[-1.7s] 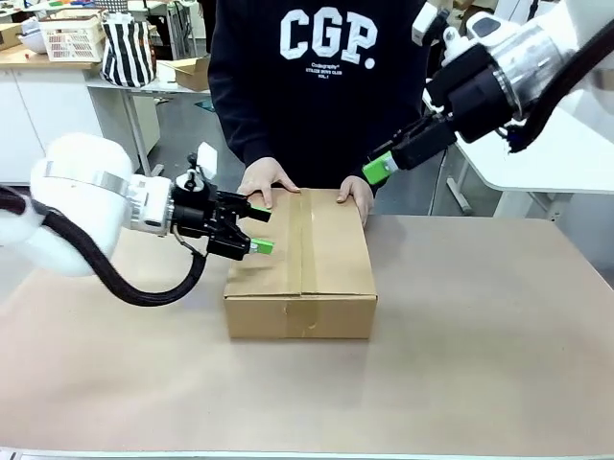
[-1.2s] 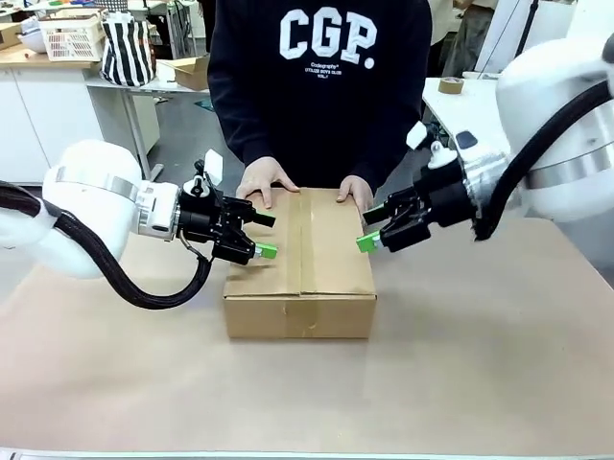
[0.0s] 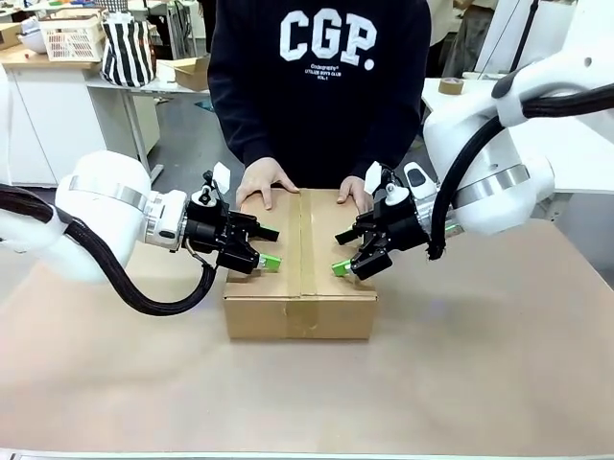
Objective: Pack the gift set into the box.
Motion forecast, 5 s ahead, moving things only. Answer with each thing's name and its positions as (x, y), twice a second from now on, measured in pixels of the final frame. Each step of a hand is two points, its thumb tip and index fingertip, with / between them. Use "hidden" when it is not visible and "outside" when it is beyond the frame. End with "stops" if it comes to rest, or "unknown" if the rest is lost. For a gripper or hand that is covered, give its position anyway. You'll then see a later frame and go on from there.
brown tape roll: (451, 85) (451, 85) (451, 85) (451, 85) (451, 85) (451, 85) (451, 85) (454, 88) (428, 86) (382, 79) (350, 103)
hand on the left: (297, 192)/(269, 208) (297, 192)/(268, 208) (297, 192)/(268, 208) (297, 192)/(269, 208) (299, 185)/(274, 198) outside (380, 196)/(370, 211) (389, 191)/(379, 203) (386, 137)/(387, 150) (373, 51)/(391, 69) (353, 78)/(360, 96)
hand on the right: (340, 201)/(363, 222) (340, 201)/(363, 222) (340, 201)/(363, 222) (340, 201)/(363, 222) (343, 198)/(363, 217) outside (432, 92)/(436, 85) (445, 93)/(454, 85) (427, 90)/(432, 90) (388, 84)/(382, 99) (358, 97)/(353, 109)

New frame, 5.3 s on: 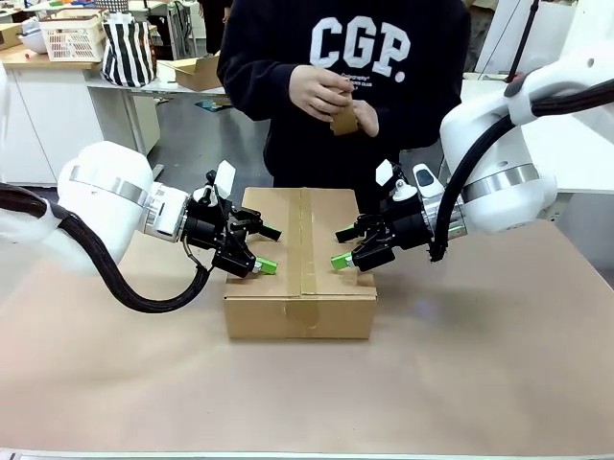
brown tape roll: (342, 108) (327, 111) (317, 115) (316, 120) (313, 133) (306, 160) (306, 179) (307, 193) (308, 193) (310, 187) (308, 174)
hand on the left: (348, 80)/(353, 88) (329, 80)/(333, 86) (316, 86)/(318, 93) (311, 96)/(312, 104) (304, 130)/(306, 136) (300, 210)/(298, 223) (303, 267)/(301, 281) (306, 310)/(304, 323) (310, 305)/(302, 322) (329, 260)/(315, 290) (328, 218)/(317, 251)
hand on the right: (350, 103)/(346, 116) (335, 106)/(333, 117) (325, 108)/(323, 119) (323, 111)/(322, 123) (317, 122)/(320, 137) (300, 146)/(314, 167) (299, 167)/(314, 187) (302, 185)/(316, 202) (303, 185)/(316, 203) (305, 173)/(317, 196) (304, 159)/(315, 180)

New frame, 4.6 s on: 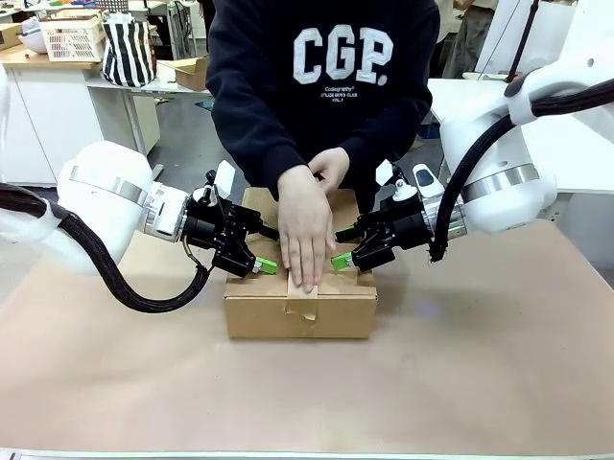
brown tape roll: (310, 186) (308, 171) (306, 156) (304, 155) (302, 163) (301, 183) (308, 193) (339, 192) (371, 191) (391, 194) (389, 201)
hand on the left: (333, 251)/(318, 284) (326, 209)/(316, 242) (320, 176)/(314, 210) (314, 173)/(313, 202) (310, 176)/(312, 201) (309, 187)/(312, 208) (303, 188)/(314, 206) outside outside outside outside
hand on the right: (306, 171)/(318, 195) (304, 156)/(315, 176) (302, 139)/(314, 158) (300, 141)/(313, 159) (298, 152)/(312, 167) (298, 173)/(311, 185) (299, 179)/(315, 191) (331, 180)/(343, 193) (363, 181)/(371, 194) outside outside

